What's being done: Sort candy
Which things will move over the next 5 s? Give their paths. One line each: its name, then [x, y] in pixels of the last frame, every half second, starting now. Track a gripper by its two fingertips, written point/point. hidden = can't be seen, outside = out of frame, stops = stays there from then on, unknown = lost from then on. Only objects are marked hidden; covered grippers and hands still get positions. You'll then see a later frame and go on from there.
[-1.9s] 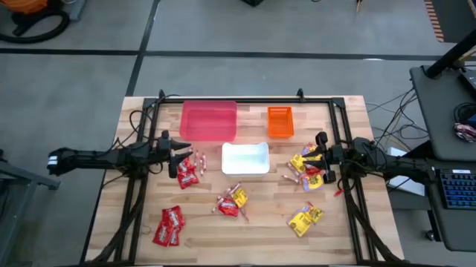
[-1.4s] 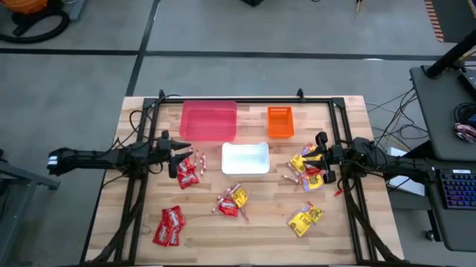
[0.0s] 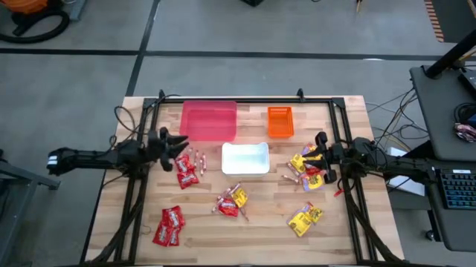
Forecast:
robot's left gripper: [188, 137]/[189, 143] [187, 134]/[187, 138] [196, 144]/[196, 148] [200, 145]/[200, 150] [200, 141]/[200, 146] stops
robot's right gripper: [301, 162]/[300, 159] [301, 161]/[300, 159] [300, 152]/[299, 150] [296, 148]/[297, 147] [303, 154]/[305, 152] [298, 165]/[302, 160] [294, 165]/[298, 160] [293, 165]/[298, 161] [293, 165]/[297, 160] [292, 164]/[296, 160] [292, 165]/[294, 163]

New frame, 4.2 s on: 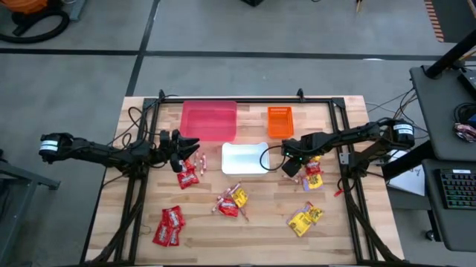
yellow candy packet: hidden hidden hidden hidden [285, 151] [280, 129] [285, 109] [282, 112] [281, 118] [280, 124] [280, 128]
robot's right gripper: [293, 164]/[297, 160] [291, 166]/[295, 162] [293, 164]/[293, 164] [291, 159]/[291, 159] [283, 153]/[283, 153] [276, 125]/[276, 125] [288, 108]/[288, 108] [277, 112]/[278, 112] [277, 112]/[279, 111] [275, 113]/[276, 112] [261, 131]/[261, 130]

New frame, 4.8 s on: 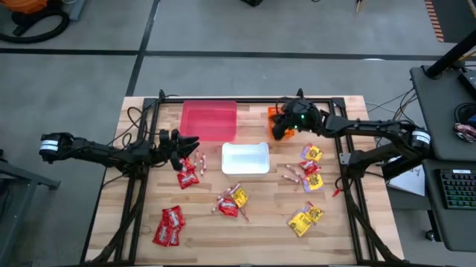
red candy packet: [187, 179] [187, 179] [187, 179] [187, 179] [187, 179] [187, 179] [189, 178] [190, 178] [194, 168] [200, 152] [205, 135]
robot's left gripper: [199, 139]/[200, 144] [208, 154]/[207, 162] [207, 161]/[206, 168] [208, 167]/[207, 173] [186, 182]/[189, 188] [183, 180]/[186, 189] [186, 179]/[189, 187] [186, 179]/[188, 185] [188, 186]/[189, 187] [198, 180]/[198, 181] [199, 132]/[199, 132]
robot's right gripper: [268, 119]/[269, 118] [261, 146]/[261, 145] [268, 164]/[268, 163] [274, 175]/[274, 173] [273, 174]/[273, 172] stops

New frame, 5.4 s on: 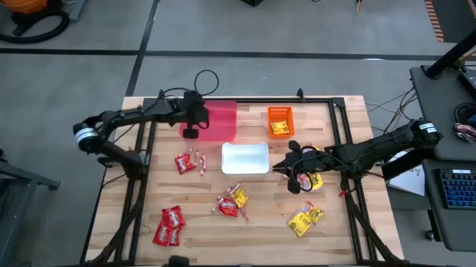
robot's left gripper: [200, 116]/[200, 116] [200, 109]/[200, 115] [210, 122]/[211, 126] [221, 144]/[221, 148] [218, 144]/[219, 148] [218, 144]/[219, 148] [218, 152]/[218, 155] [217, 156]/[218, 159] stops
robot's right gripper: [273, 170]/[273, 168] [273, 169]/[273, 168] [276, 175]/[276, 174] [290, 178]/[290, 178] [296, 176]/[297, 176] [298, 177]/[298, 176] [292, 178]/[292, 177] [290, 181]/[291, 177] [289, 182]/[289, 176] [287, 181]/[287, 181] [286, 184]/[286, 184]

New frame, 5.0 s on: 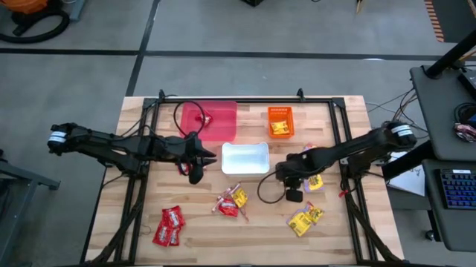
pink wrapped candy roll: hidden [262, 168] [248, 152] stops
robot's left gripper: [216, 157]/[216, 161] [211, 160]/[211, 163] [201, 163]/[202, 166] [200, 163]/[201, 166] [200, 164]/[201, 167] [197, 165]/[199, 167] [190, 167]/[193, 171] [186, 167]/[193, 173] [184, 167]/[189, 172] [186, 170]/[186, 170] [190, 166]/[190, 166]
robot's right gripper: [286, 184]/[286, 184] [262, 168]/[262, 168] [249, 152]/[249, 152] [249, 151]/[249, 151] [247, 152]/[247, 150] [248, 152]/[248, 147] [258, 153]/[258, 148] [260, 154]/[260, 149] [260, 155]/[260, 150] [260, 156]/[260, 151] [264, 158]/[264, 153]

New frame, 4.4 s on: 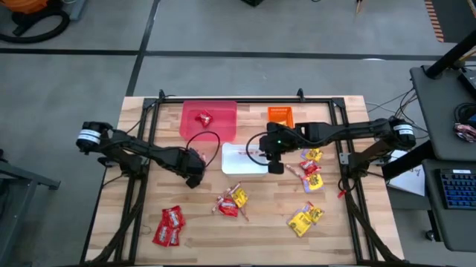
robot's left gripper: [185, 169]/[186, 170] [187, 169]/[187, 169] [198, 144]/[198, 144] [202, 120]/[202, 120] [194, 116]/[194, 116] [190, 115]/[192, 117] [200, 120]/[202, 123] [221, 152]/[222, 156] [225, 167]/[225, 171] [231, 166]/[231, 171] [233, 167]/[233, 171]
robot's right gripper: [260, 155]/[260, 150] [262, 157]/[262, 152] [268, 159]/[268, 155] [272, 160]/[272, 155] [272, 160]/[272, 155] [272, 160]/[272, 155] [248, 145]/[248, 141] [246, 134]/[246, 132] [275, 191]/[275, 190] [305, 191]/[306, 190] [306, 187]/[309, 183]

